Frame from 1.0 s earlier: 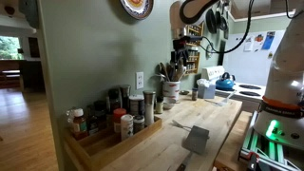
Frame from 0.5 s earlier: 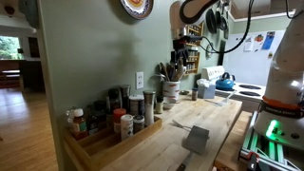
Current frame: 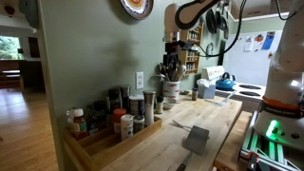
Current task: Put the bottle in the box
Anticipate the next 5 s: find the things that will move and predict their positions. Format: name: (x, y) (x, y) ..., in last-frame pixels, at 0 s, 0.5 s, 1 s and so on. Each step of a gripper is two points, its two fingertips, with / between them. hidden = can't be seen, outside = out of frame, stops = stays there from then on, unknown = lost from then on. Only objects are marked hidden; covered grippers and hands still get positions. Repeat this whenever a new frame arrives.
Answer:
small spice bottle with black cap: (160, 105) (160, 105) (160, 105) (160, 105) (160, 105) (160, 105) (159, 101) (159, 86) (153, 68) (139, 69) (129, 71)
gripper: (174, 70)/(168, 73) (166, 82)/(161, 85) (164, 90)/(161, 93) (164, 95)/(161, 99) (162, 96)/(160, 100) (161, 99)/(159, 102) (160, 98)/(158, 101) (161, 80)/(160, 83) (155, 61)/(154, 64) (141, 63)/(141, 66) (129, 65)/(130, 67)

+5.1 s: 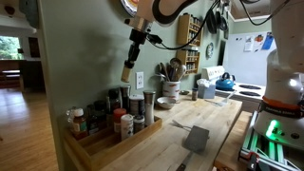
small spice bottle with black cap: (127, 71) (126, 80) (125, 88) (123, 94) (122, 100) (121, 104) (122, 106) (123, 107) (122, 108) (122, 109) hidden
gripper: (129, 64)/(130, 67) (128, 72)/(129, 75) (126, 82)/(128, 85) (123, 91)/(124, 93) (122, 95)/(122, 98) (124, 99)/(124, 101) (123, 98)/(122, 100) (125, 98)/(123, 101) (123, 98)/(121, 101) (123, 97)/(121, 101) (122, 89)/(118, 93)

